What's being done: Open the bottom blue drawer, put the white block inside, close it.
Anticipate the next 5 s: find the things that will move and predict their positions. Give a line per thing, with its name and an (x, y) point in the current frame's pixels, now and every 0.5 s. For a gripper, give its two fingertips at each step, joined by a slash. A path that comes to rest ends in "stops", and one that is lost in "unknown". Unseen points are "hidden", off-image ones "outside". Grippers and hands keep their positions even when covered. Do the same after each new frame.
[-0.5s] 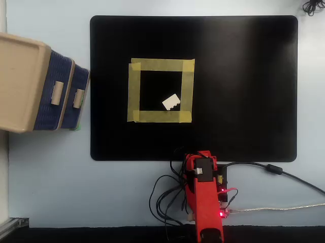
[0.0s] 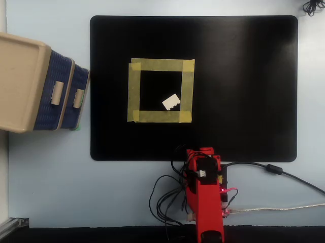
bottom blue drawer: (55, 93) (55, 93) (55, 93) (57, 94) (69, 97) (81, 99) (90, 102) stops
white block: (171, 102) (171, 102) (171, 102) (171, 102) (171, 102) (171, 102) (171, 102) hidden hidden hidden (104, 104)
red robot gripper: (197, 156)/(203, 155) (155, 136)/(162, 134) (112, 116)/(121, 113) (81, 100)/(91, 97) (97, 103)/(105, 100) (113, 105)/(118, 103) (133, 107)/(139, 105) (164, 105)/(176, 100) (166, 104)/(179, 98) (158, 105)/(169, 99) (114, 106)/(128, 104)

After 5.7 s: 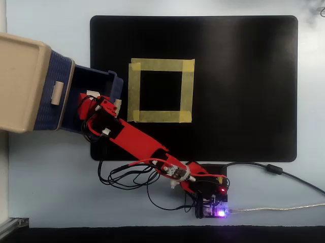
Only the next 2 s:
bottom blue drawer: (90, 102) (83, 100) (76, 98) (66, 96) (55, 93)
red robot gripper: (85, 96)/(101, 98) (91, 100)/(102, 101) (97, 104)/(103, 103) (123, 98)/(129, 97) (154, 89)/(160, 90)

